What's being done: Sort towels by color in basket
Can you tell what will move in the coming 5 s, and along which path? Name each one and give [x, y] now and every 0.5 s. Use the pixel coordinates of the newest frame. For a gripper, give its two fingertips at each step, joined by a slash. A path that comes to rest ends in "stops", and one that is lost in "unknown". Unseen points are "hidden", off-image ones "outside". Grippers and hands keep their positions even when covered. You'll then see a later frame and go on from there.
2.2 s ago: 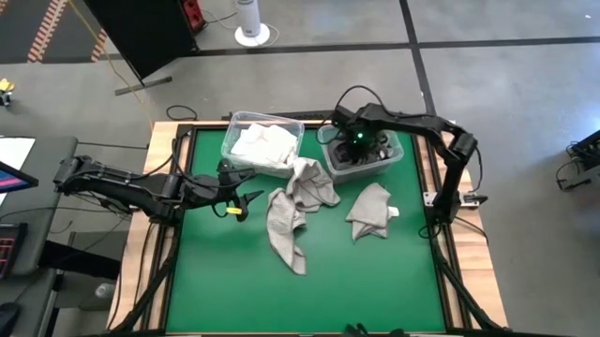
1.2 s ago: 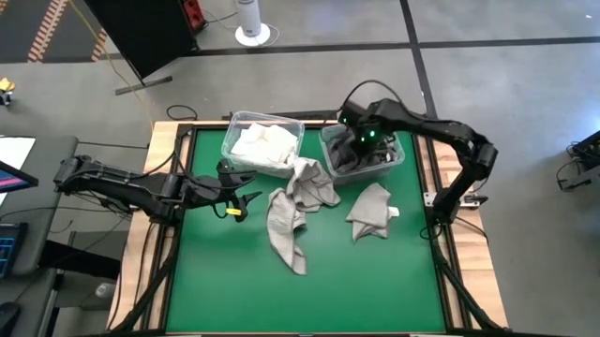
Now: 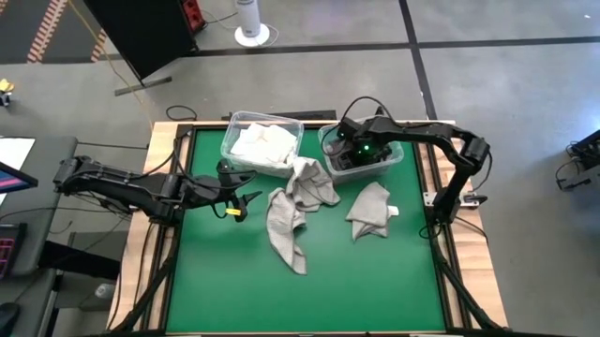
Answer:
robot's left gripper: [256, 177]/[262, 191] [256, 177]/[262, 191] [256, 177]/[262, 191] [256, 177]/[262, 192] [256, 177]/[261, 192] [256, 177]/[261, 192] [256, 177]/[261, 192] [256, 180]/[262, 195] [261, 177]/[267, 192] [264, 177]/[269, 192] [267, 183]/[272, 199]
robot's right gripper: [360, 168]/[363, 168] [356, 150]/[358, 149] [356, 136]/[358, 135] [358, 145]/[362, 143] [351, 162]/[362, 155] [356, 145]/[369, 139] [355, 139]/[366, 130] [354, 161]/[364, 150] [340, 171]/[349, 158] [336, 182]/[344, 168] [336, 181]/[344, 167]

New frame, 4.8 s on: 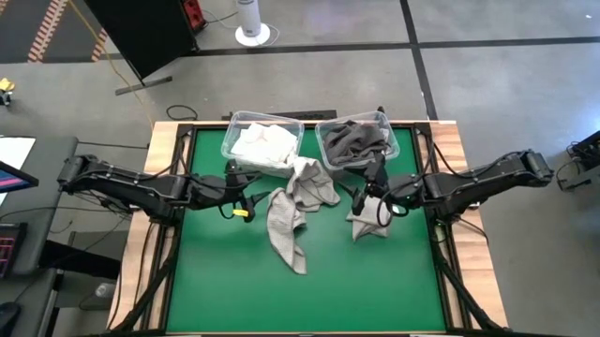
light gray waffle towel: [285, 227] [285, 227] [285, 227] [288, 228] [296, 225] [300, 202] [284, 179] [269, 157] [260, 144] stops
robot's left gripper: [265, 177]/[271, 192] [273, 210]/[274, 226] [291, 211]/[289, 228] [289, 208]/[286, 222] [298, 213]/[297, 214] [296, 180]/[297, 180] [267, 116]/[267, 116] [250, 128]/[250, 128] [267, 134]/[273, 140] [268, 141]/[276, 146] [276, 124]/[285, 129]

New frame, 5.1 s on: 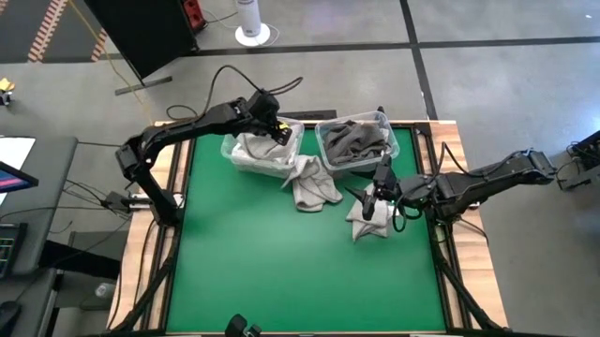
robot's left gripper: [275, 124]/[284, 129] [267, 140]/[276, 144] [269, 132]/[278, 136] [285, 138]/[293, 142] [272, 147]/[279, 152] [267, 150]/[274, 156] [254, 138]/[261, 145] [249, 146]/[256, 154] [252, 158]/[261, 164] [259, 141]/[267, 148] [289, 149]/[292, 161]

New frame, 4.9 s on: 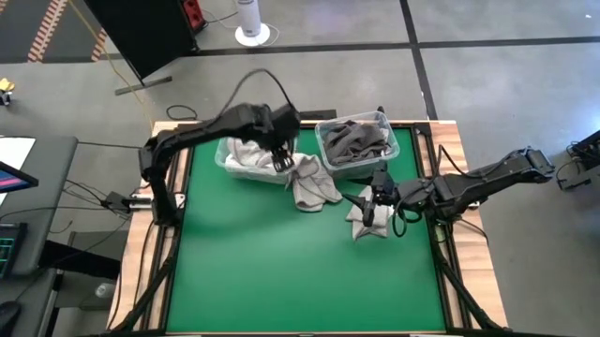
light gray waffle towel: [312, 183] [312, 183] [312, 183] [312, 183] [312, 182] [312, 180] [317, 190] [308, 180] [283, 116] [262, 92] [245, 97]
robot's left gripper: [280, 143]/[285, 154] [301, 173]/[303, 186] [306, 197]/[306, 210] [306, 197]/[306, 209] [302, 195]/[300, 203] [301, 197]/[301, 197] [317, 188]/[317, 188] [300, 141]/[300, 141] [258, 49]/[258, 49] [243, 34]/[243, 34] [223, 21]/[223, 21]
robot's right gripper: [342, 195]/[347, 179] [354, 190]/[359, 174] [361, 183]/[367, 168] [360, 183]/[367, 168] [360, 183]/[366, 168] [360, 183]/[366, 168] [358, 186]/[364, 171] [363, 190]/[369, 174] stops

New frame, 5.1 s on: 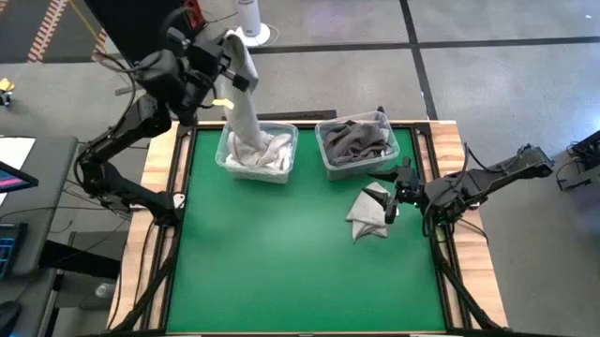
light gray waffle towel: [242, 98] [252, 115] [263, 132] [265, 141] [262, 145] [263, 146] stops
robot's left gripper: [228, 29]/[228, 29] [263, 75]/[263, 75] [263, 104]/[263, 104] [258, 139]/[258, 139] [261, 153]/[262, 153] [261, 158]/[265, 161] [258, 144]/[266, 151] [270, 128]/[279, 134] [273, 152]/[280, 159] [271, 148]/[278, 156] [258, 126]/[267, 133]

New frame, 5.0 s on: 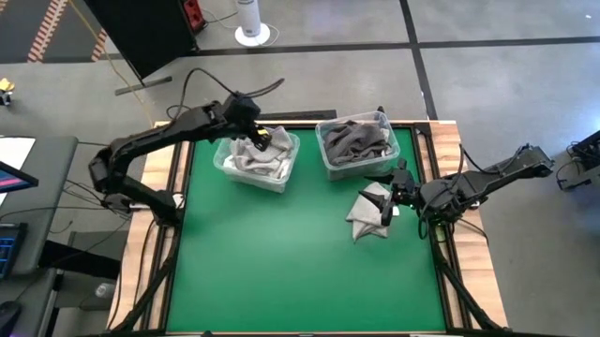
light gray towel with white tag: [370, 212] [370, 212] [370, 212] [370, 212] [370, 212] [370, 212] [365, 211] [345, 202] [313, 168] [301, 161] [288, 154]
robot's left gripper: [258, 126]/[267, 133] [259, 145]/[267, 151] [260, 155]/[267, 162] [256, 135]/[265, 142] [261, 148]/[268, 157] [252, 140]/[259, 150] [239, 132]/[246, 142] [247, 137]/[253, 149] [276, 155]/[279, 168] [280, 149]/[285, 165] [285, 148]/[291, 165]
robot's right gripper: [359, 192]/[364, 176] [359, 192]/[364, 176] [359, 192]/[365, 176] [361, 203]/[365, 187] [359, 211]/[364, 196] [370, 225]/[374, 210] [366, 223]/[367, 220] [352, 204]/[352, 203] [325, 160]/[325, 159] [306, 154]/[306, 153] [294, 153]/[294, 152]

